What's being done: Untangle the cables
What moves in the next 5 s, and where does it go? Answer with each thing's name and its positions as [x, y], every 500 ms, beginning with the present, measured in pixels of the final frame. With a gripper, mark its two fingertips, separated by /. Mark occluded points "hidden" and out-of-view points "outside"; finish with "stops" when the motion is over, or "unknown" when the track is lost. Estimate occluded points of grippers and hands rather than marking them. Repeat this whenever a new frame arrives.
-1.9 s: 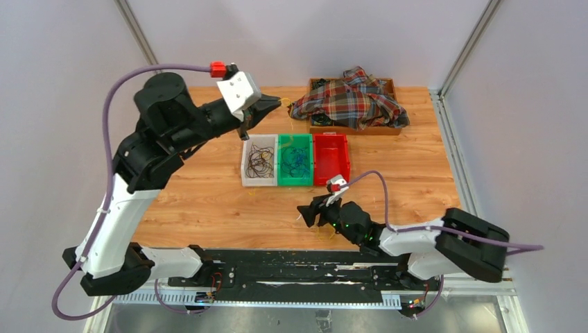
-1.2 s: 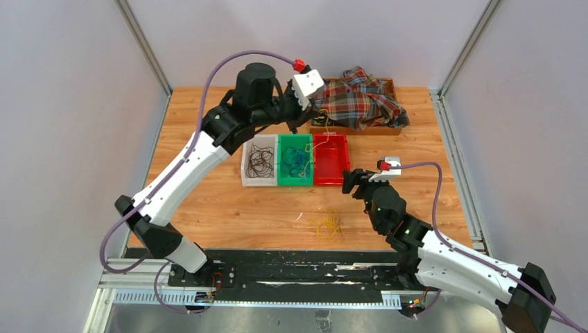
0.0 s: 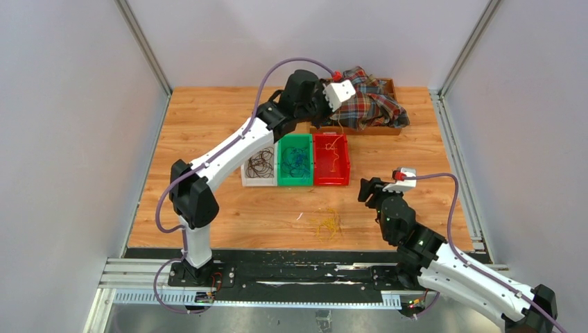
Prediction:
yellow cable: [334, 153] [331, 163] [332, 165] [332, 166] [332, 166] [332, 166] [330, 165] [329, 166] [330, 170] [328, 172] [325, 173]
robot's left gripper: [334, 112]/[334, 112] [340, 149]/[340, 149] [341, 158]/[341, 158] [330, 149]/[333, 158] [323, 138]/[331, 162] [322, 139]/[329, 163] [293, 154]/[303, 175] [281, 150]/[292, 172] [277, 149]/[288, 171] stops
robot's right gripper: [363, 178]/[379, 181] [366, 183]/[380, 185] [368, 186]/[382, 188] [358, 186]/[378, 188] [348, 193]/[369, 192] [347, 192]/[364, 190] [332, 177]/[349, 176] [320, 157]/[323, 158] [326, 164]/[329, 164] [328, 156]/[344, 155] [330, 188]/[347, 189]

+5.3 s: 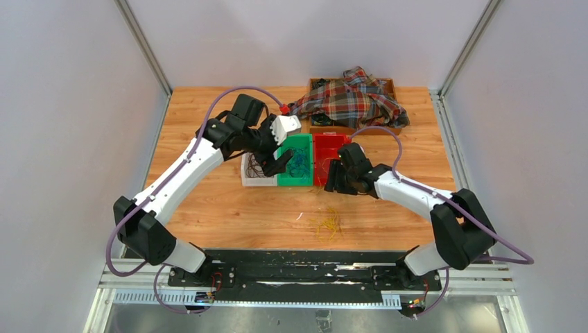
yellow cable: [324, 173] [324, 172] [324, 167] [326, 161] stops
robot's left gripper: [275, 147]/[285, 170] [275, 147]/[285, 170] [275, 148]/[285, 172] [275, 149]/[285, 172] [274, 150]/[284, 173] [273, 151]/[283, 174] [275, 155]/[283, 179] [278, 170]/[284, 192] [301, 198]/[307, 215] [315, 206]/[321, 219] [319, 209]/[319, 209]
robot's right gripper: [326, 188]/[339, 190] [323, 182]/[330, 184] [324, 175]/[329, 176] [324, 164]/[327, 165] [325, 164]/[327, 164] [323, 150]/[335, 151] [328, 172]/[343, 171] [329, 225]/[338, 222] [333, 229]/[339, 227] stops

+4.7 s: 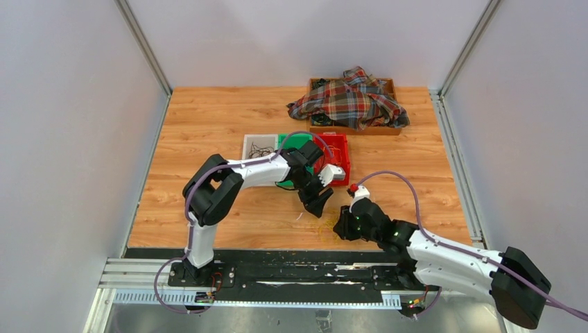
yellow cable: [324, 225] [318, 223] [303, 205] [303, 199] [303, 194] [301, 189] [301, 182] [300, 175] [299, 168] [295, 158] [278, 138]
yellow cable: [326, 225] [321, 225] [304, 211] [302, 212] [300, 211] [300, 206] [302, 199] [307, 204] [311, 208] [317, 214] [325, 222]
robot's left gripper: [317, 207]/[321, 216] [313, 208]/[313, 208] [312, 181]/[312, 181] [313, 173]/[313, 173] [313, 168]/[313, 168] [307, 159]/[307, 159] [305, 159]/[305, 159] [305, 159]/[305, 159] [301, 149]/[301, 149] [274, 110]/[274, 110] [230, 59]/[230, 59]
robot's right gripper: [334, 228]/[339, 227] [335, 225]/[340, 224] [327, 208]/[341, 202] [304, 189]/[316, 177] [296, 185]/[305, 176] [298, 190]/[309, 181] [309, 190]/[323, 174] [289, 182]/[297, 171] [291, 197]/[295, 192] [302, 213]/[308, 208] [311, 221]/[317, 217]

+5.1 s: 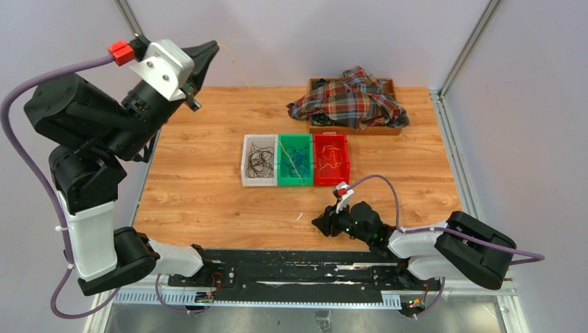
yellow cable: [274, 133] [211, 56] [190, 97] [271, 127] [301, 132] [318, 135] [325, 133] [329, 123] [332, 121] [334, 132] [332, 150]
robot's left gripper: [218, 43]/[218, 43] outside [181, 9]/[181, 9] [260, 63]/[260, 63] [308, 65]/[308, 65] [316, 54]/[316, 54] [344, 64]/[344, 64] [335, 47]/[335, 47] [330, 34]/[330, 34] [347, 46]/[347, 46] [354, 64]/[354, 64]
robot's right gripper: [312, 221]/[318, 217] [314, 223]/[322, 218] [314, 219]/[324, 213] [312, 197]/[328, 188] [318, 179]/[336, 173] [320, 173]/[338, 169] [342, 162]/[361, 163] [345, 164]/[363, 166] [344, 166]/[361, 168] [345, 165]/[362, 168] [355, 169]/[372, 172]

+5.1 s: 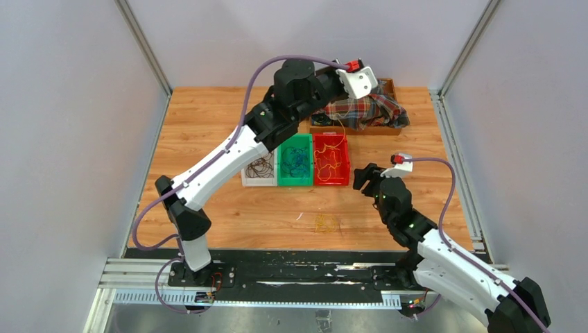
yellow cable: [332, 152] [332, 156] [331, 160] stops
yellow cable: [326, 224] [326, 224] [326, 224] [326, 224] [326, 224] [326, 224] [326, 224] [326, 224] [326, 224] [326, 224] [323, 192]
robot's left gripper: [355, 66]/[355, 66] [359, 62]/[359, 62] [343, 115]/[343, 115] [330, 141]/[330, 141] [336, 149]/[336, 149] [338, 146]/[338, 146] [334, 149]/[336, 154] [326, 127]/[338, 148] [307, 137]/[319, 162] [289, 173]/[296, 198] [276, 167]/[284, 191]
robot's right gripper: [357, 169]/[373, 172] [359, 171]/[375, 174] [361, 171]/[377, 175] [364, 173]/[380, 177] [368, 173]/[383, 178] [369, 174]/[384, 179] [366, 175]/[380, 179] [361, 176]/[378, 180] [337, 203]/[354, 200] [323, 219]/[334, 214] [324, 201]/[324, 201]

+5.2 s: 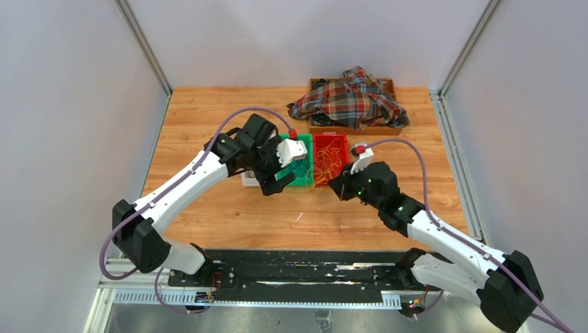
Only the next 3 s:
yellow cable: [322, 178] [329, 160] stops
robot's left gripper: [273, 166]/[282, 190] [258, 153]/[271, 175] [250, 150]/[265, 171] [220, 143]/[242, 156] [206, 172]/[229, 174] [206, 166]/[230, 169] [205, 158]/[230, 160]
robot's right gripper: [328, 182]/[328, 182] [337, 151]/[338, 151] [330, 149]/[342, 147] [363, 147]/[389, 148] [425, 172]/[447, 187] [416, 179]/[438, 192] [392, 168]/[418, 171]

